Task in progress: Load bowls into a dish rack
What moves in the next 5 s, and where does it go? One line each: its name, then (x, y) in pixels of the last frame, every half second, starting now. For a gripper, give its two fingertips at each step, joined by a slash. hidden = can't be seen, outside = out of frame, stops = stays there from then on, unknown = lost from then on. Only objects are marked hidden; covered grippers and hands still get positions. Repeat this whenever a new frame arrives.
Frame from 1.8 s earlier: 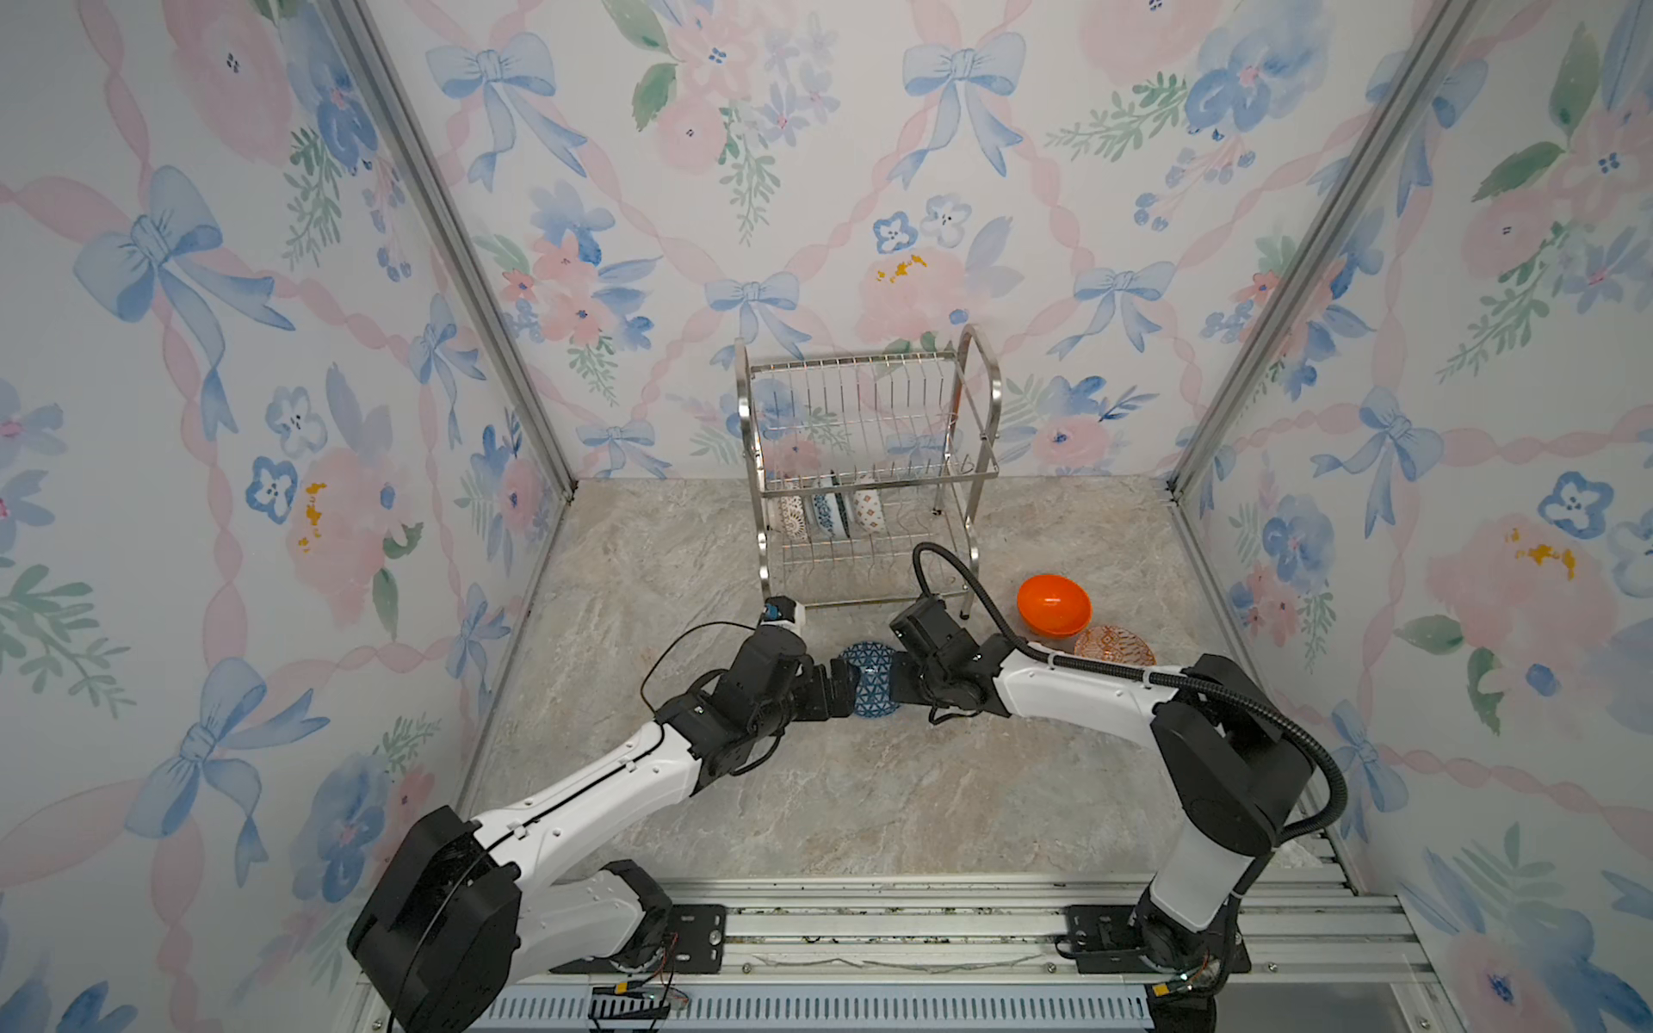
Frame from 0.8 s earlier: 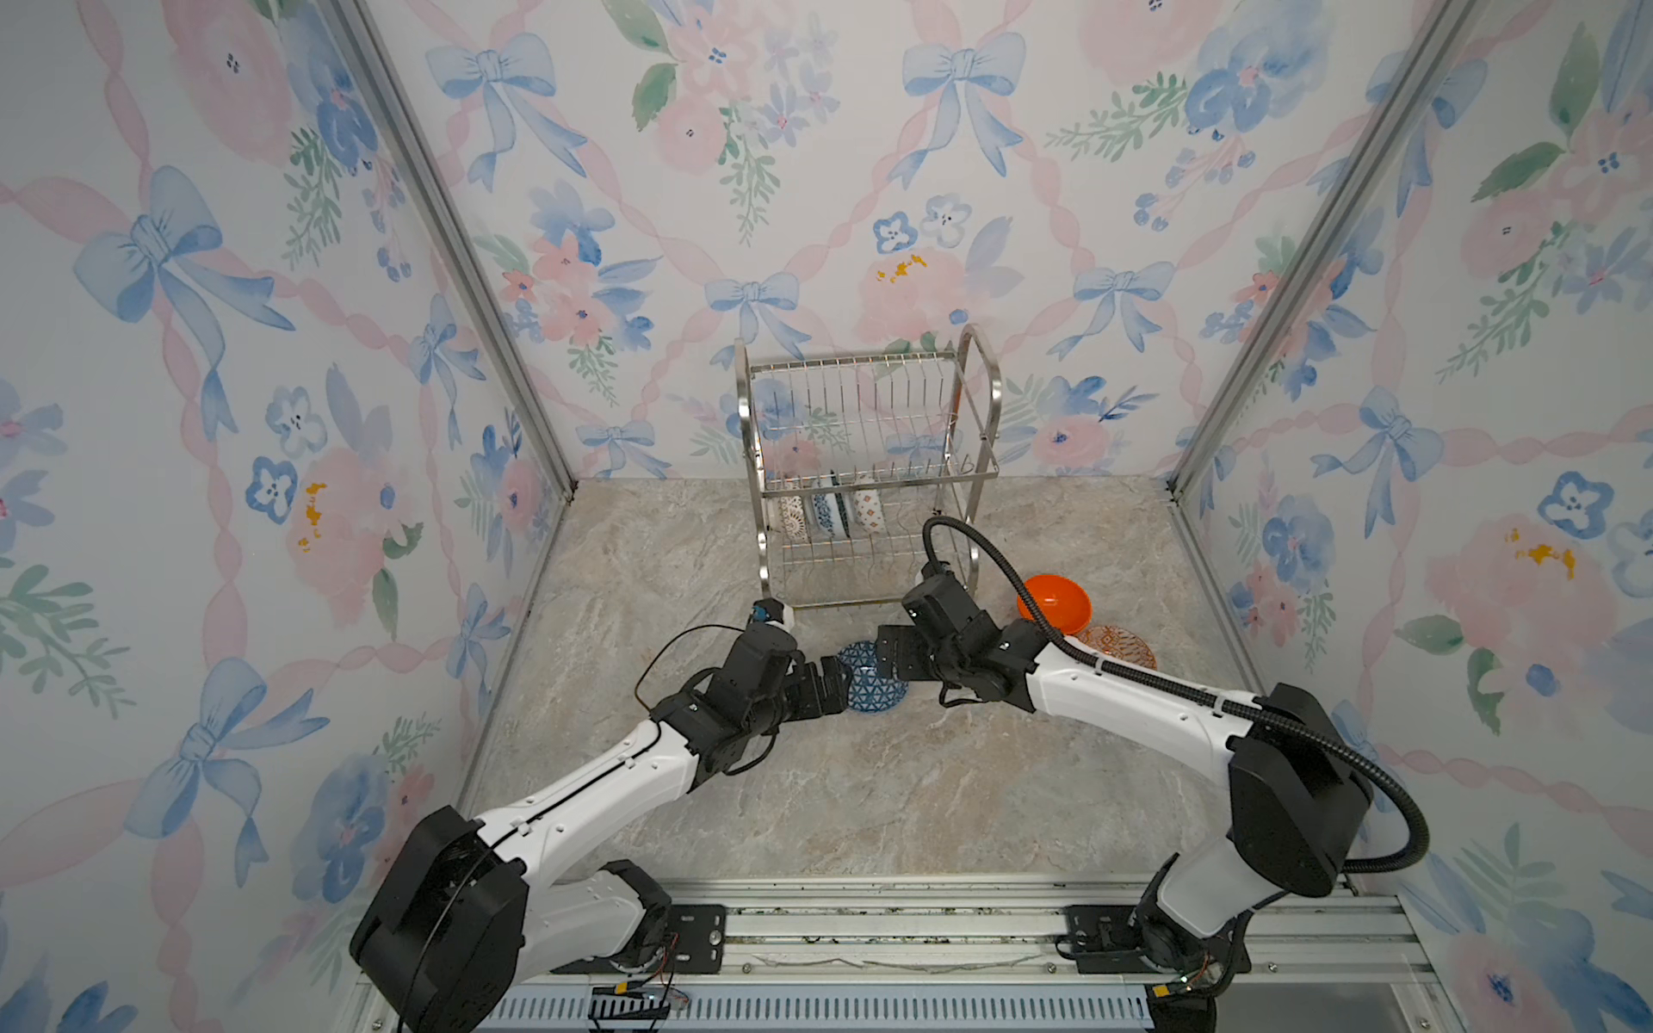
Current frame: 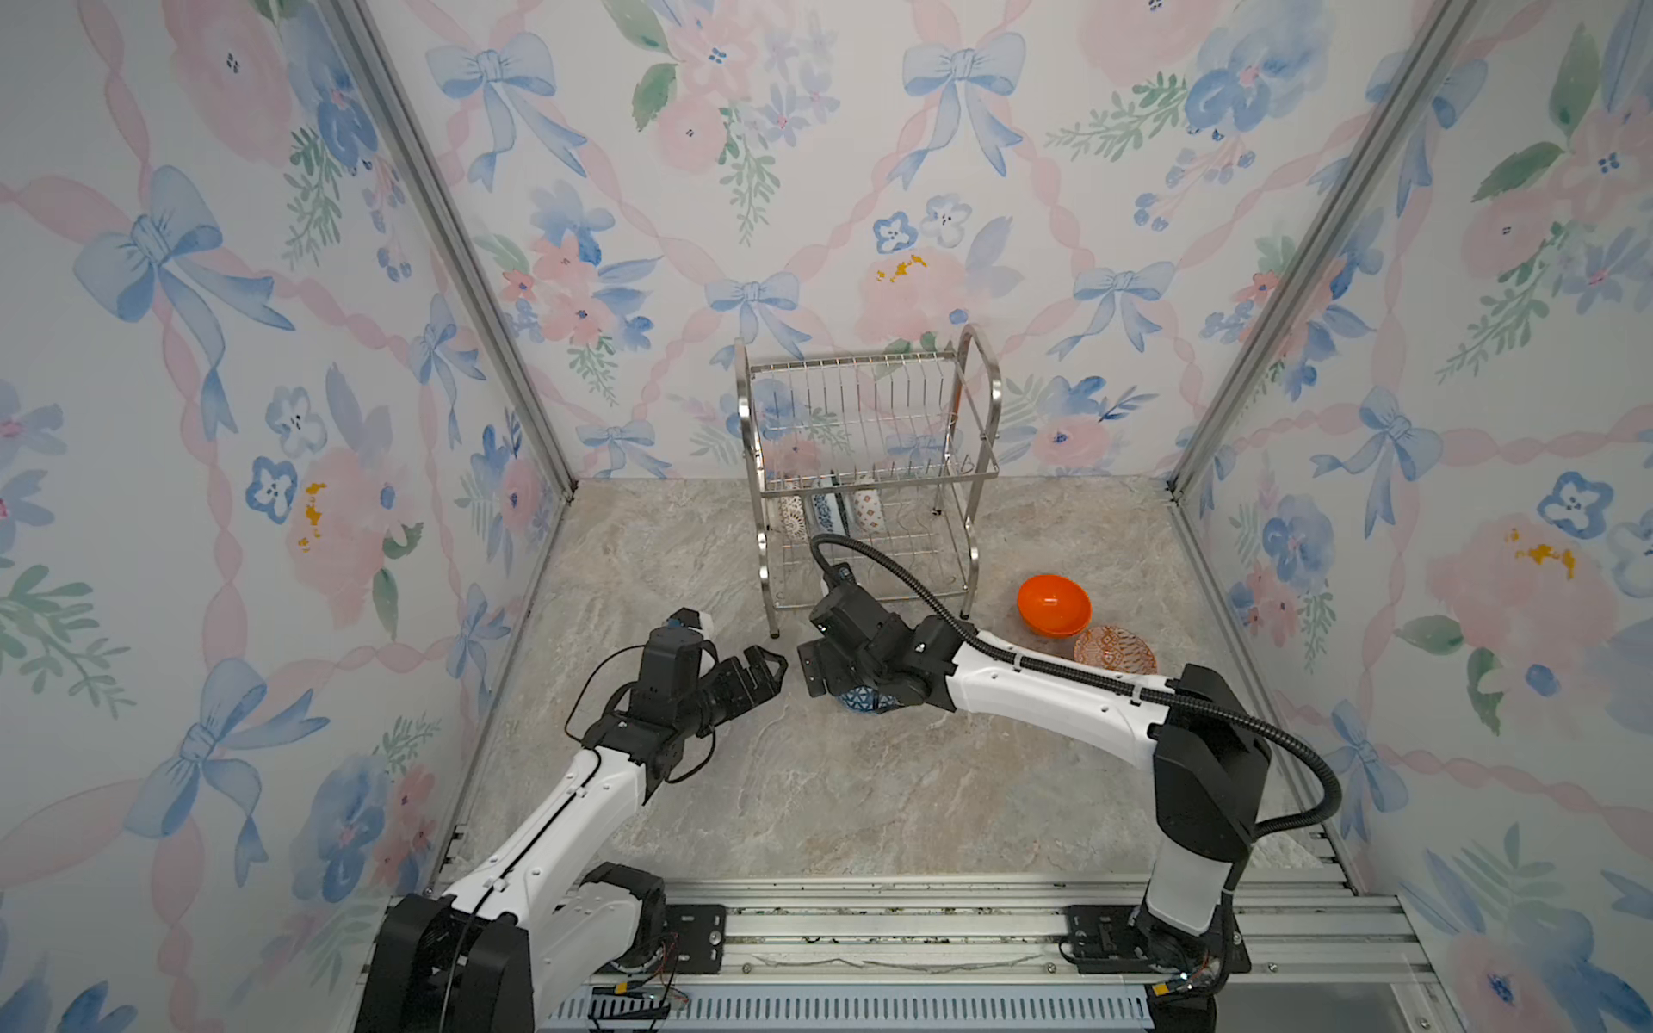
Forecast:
blue bowl with pink patterned outside: (870, 677) hidden hidden hidden hidden hidden (850, 597) (834, 580) (819, 563) stops
robot's left gripper: (738, 691)/(786, 663) (731, 693)/(775, 665) (732, 696)/(775, 667) (732, 697)/(775, 668) (732, 697)/(775, 668) (732, 697)/(775, 668) (744, 686)/(787, 659) (743, 664)/(787, 637) (748, 656)/(793, 631) stops
robot's right gripper: (806, 660)/(867, 639) (796, 685)/(852, 661) (812, 696)/(839, 684) (829, 700)/(842, 694) (837, 688)/(841, 686) (827, 686)/(830, 685) (826, 616)/(829, 615) (814, 568)/(816, 568) (810, 557)/(811, 557) stops

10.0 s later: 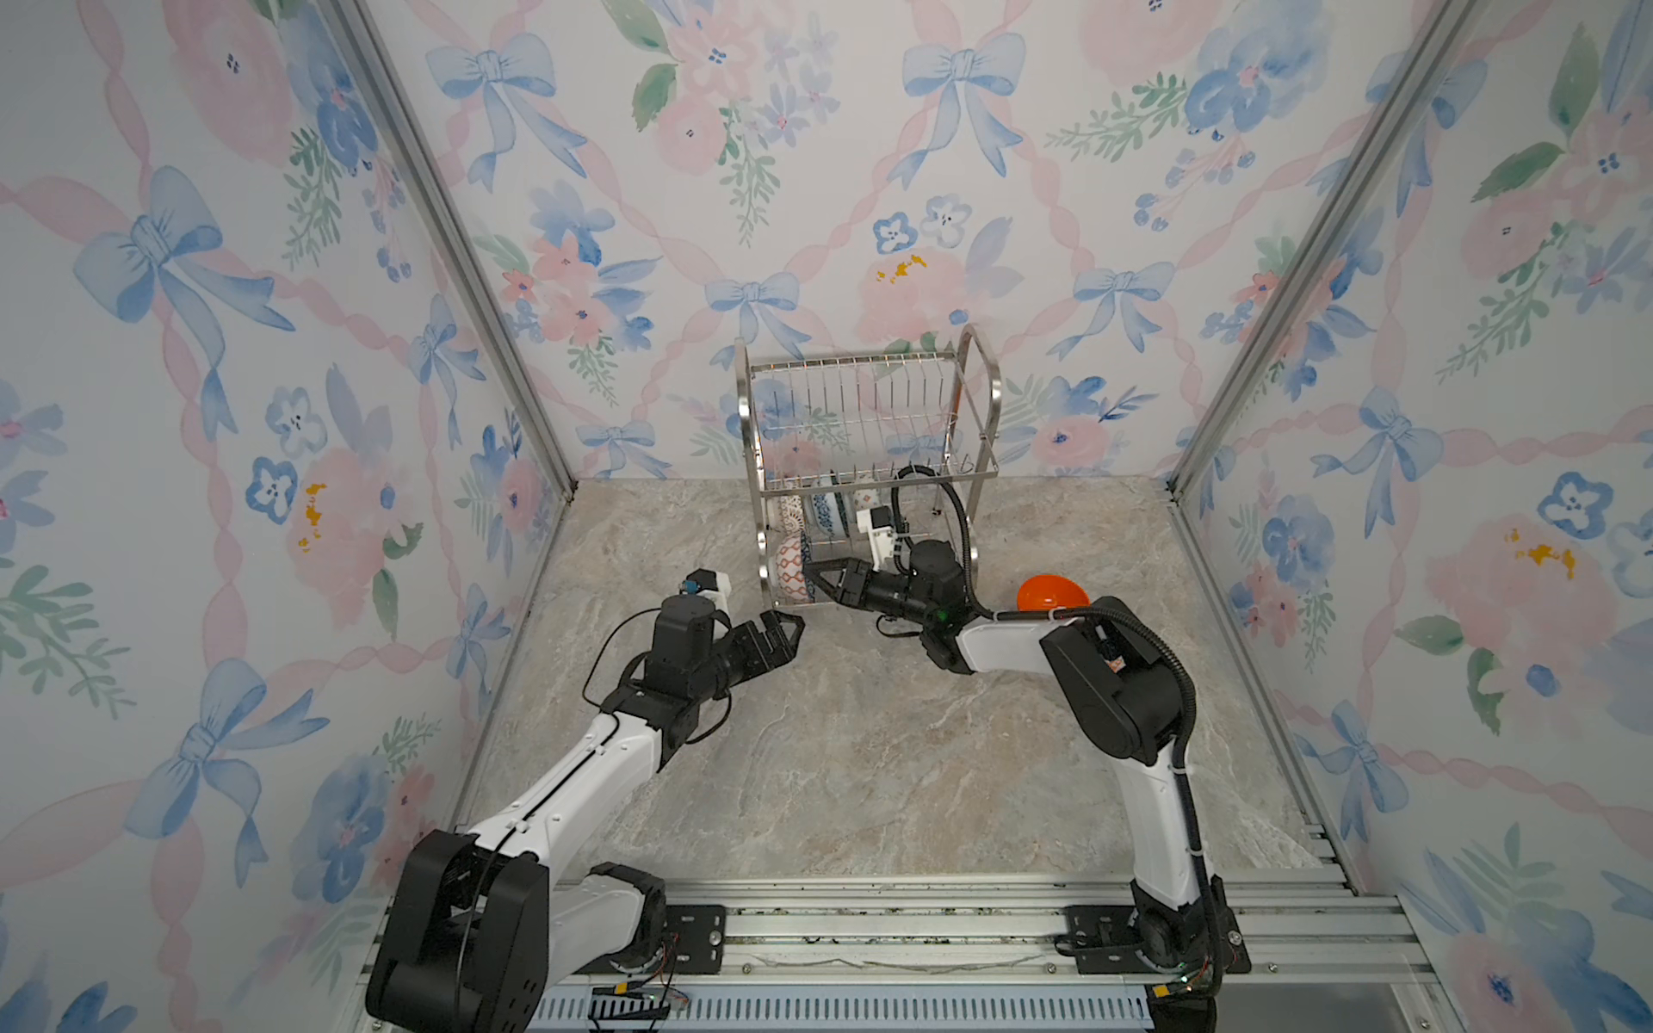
red patterned bowl with blue zigzag outside: (1113, 656) (1113, 656) (1113, 656) (1113, 656) (1113, 656) (1113, 656) (1113, 656) (1113, 659) (1112, 664) (1083, 671) (1005, 674)
robot's left gripper: (755, 645)/(802, 623) (754, 643)/(801, 622) (754, 644)/(801, 623) (762, 647)/(810, 628) (807, 663)/(858, 655) (857, 665)/(912, 664) (873, 665)/(929, 665) (872, 664)/(928, 665) (870, 665)/(927, 665) (863, 657)/(920, 657) (807, 665)/(861, 657)
robot's right gripper: (804, 567)/(811, 569) (818, 570)/(825, 572) (832, 576)/(845, 579) (834, 596)/(861, 593) (942, 598)/(1000, 603) (1073, 632)/(1138, 658) (1057, 665)/(1121, 684) (1048, 658)/(1099, 668) (1056, 663)/(1078, 666) (1050, 667)/(1053, 667) (967, 661)/(970, 660)

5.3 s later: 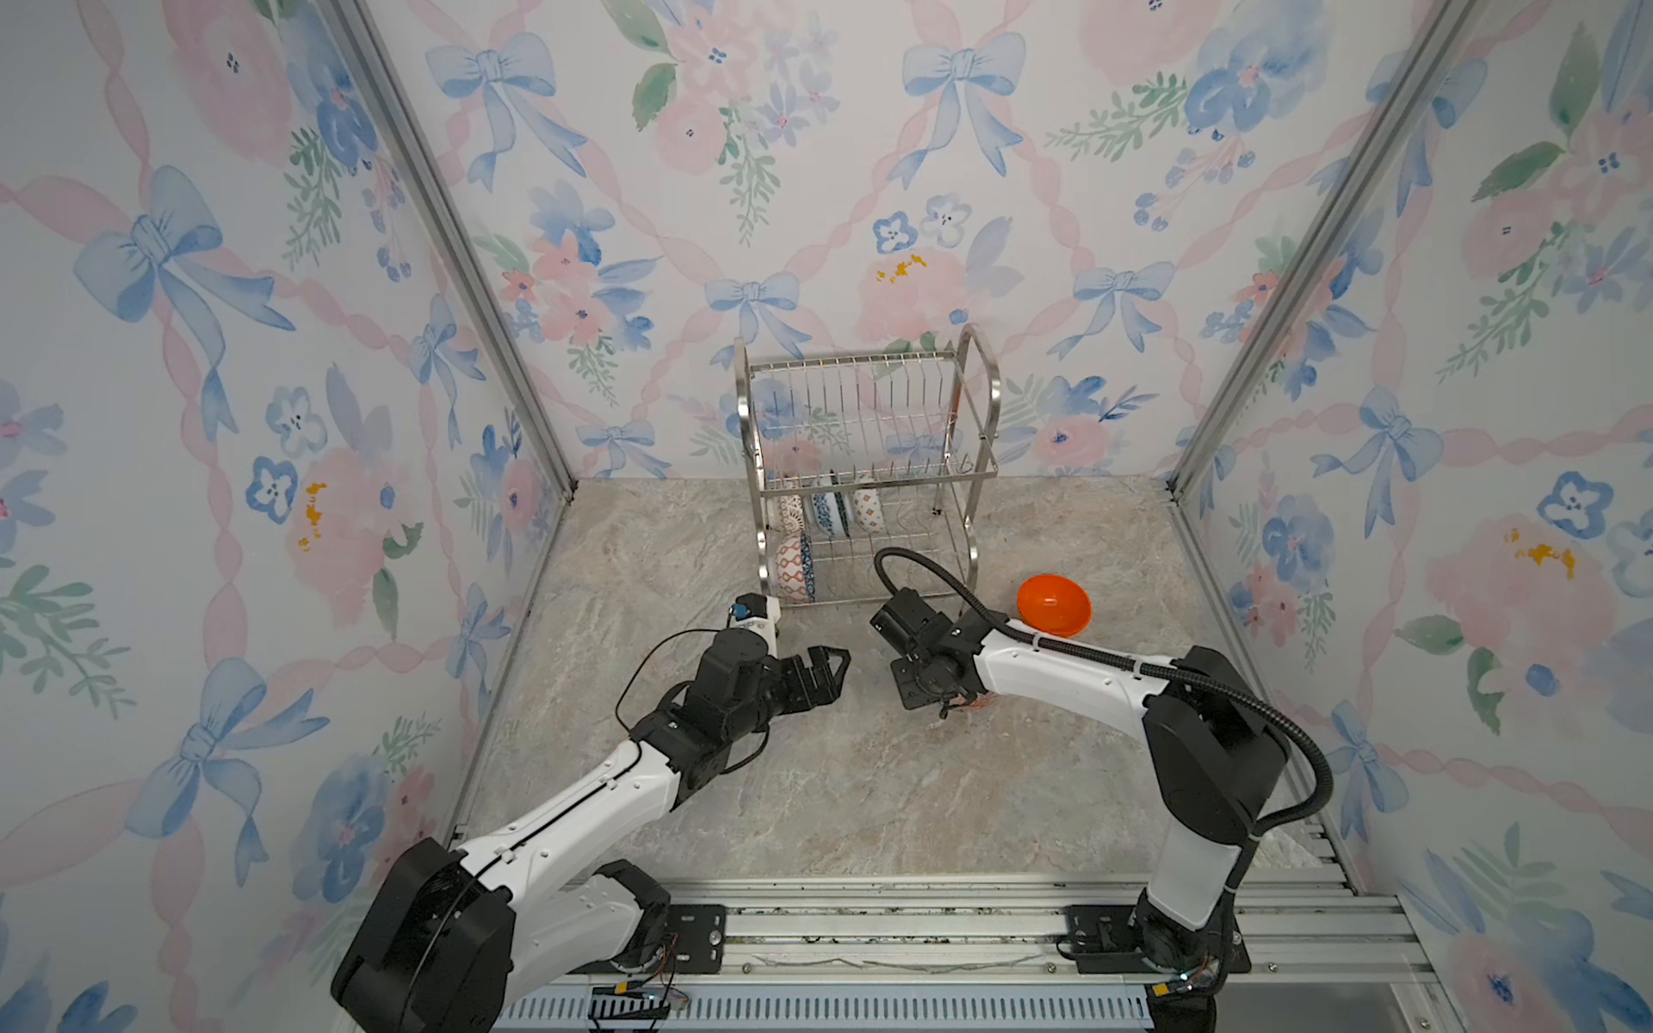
red patterned bowl with blue zigzag outside: (953, 674) (931, 679) (920, 681) (921, 679) (923, 678) (925, 677) hidden (888, 568) (871, 565) (852, 561) (843, 559)
robot's left gripper: (795, 668)/(848, 657) (786, 668)/(838, 655) (782, 670)/(834, 657) (783, 671)/(834, 657) (785, 673)/(836, 660) (777, 656)/(829, 642) (773, 650)/(824, 635) (770, 614)/(820, 599) (765, 620)/(814, 603) stops
robot's right gripper: (923, 681)/(926, 680) (887, 692)/(898, 688) (876, 694)/(898, 685) (882, 688)/(897, 682) (891, 693)/(898, 690) (887, 680)/(890, 679) (859, 625)/(862, 624) (864, 569)/(866, 569) (849, 558)/(851, 558) (839, 548)/(840, 548) (830, 550)/(831, 550)

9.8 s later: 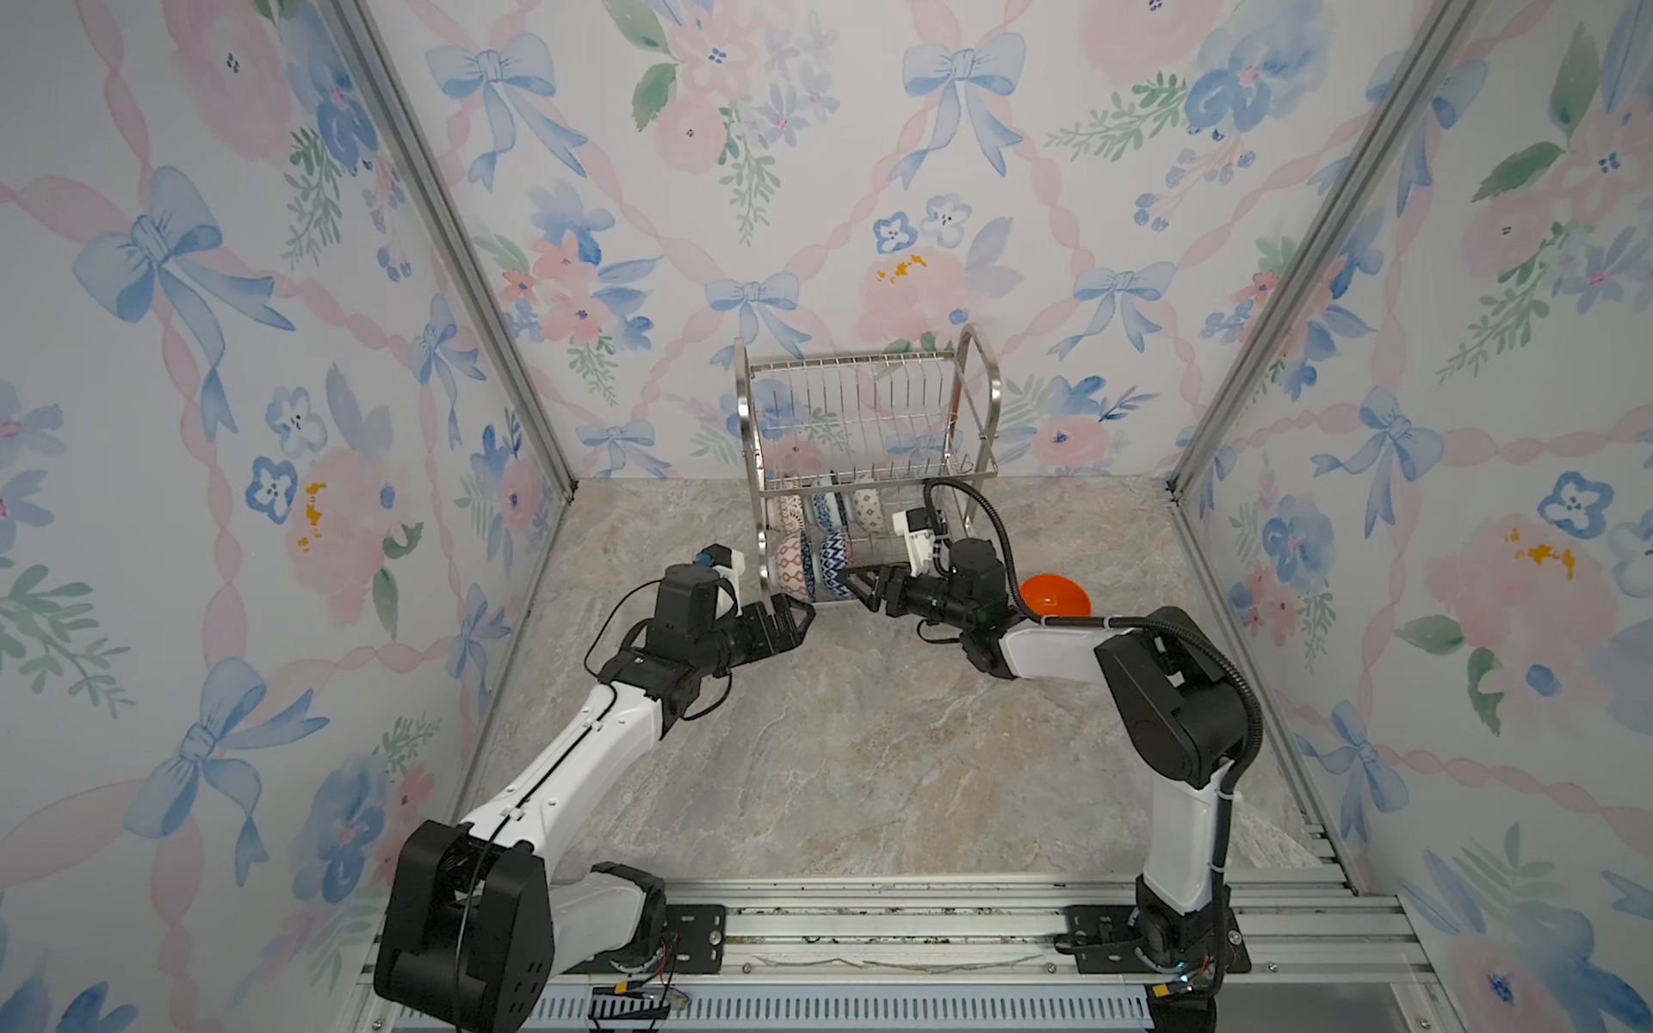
orange bowl: (1051, 607) (1051, 607) hidden hidden (1051, 607) (1051, 607) (1051, 607) (1056, 612) (1062, 620) (1062, 633) (1007, 608)
robot's left gripper: (763, 630)/(812, 612) (763, 630)/(812, 612) (763, 630)/(813, 612) (810, 643)/(862, 634) (846, 664)/(899, 659) (843, 657)/(899, 653) (836, 651)/(892, 646) (834, 653)/(890, 648) (826, 647)/(882, 641) (805, 634)/(861, 627) (803, 606)/(861, 601)
robot's right gripper: (839, 573)/(857, 571) (849, 581)/(871, 575) (876, 598)/(911, 584) (949, 603)/(1006, 593) (998, 625)/(1062, 617) (1017, 619)/(1062, 612) (1011, 615)/(1038, 611) (1018, 622)/(1030, 620) (1023, 620)/(1026, 620) (1023, 627)/(1026, 627) (980, 592)/(983, 592)

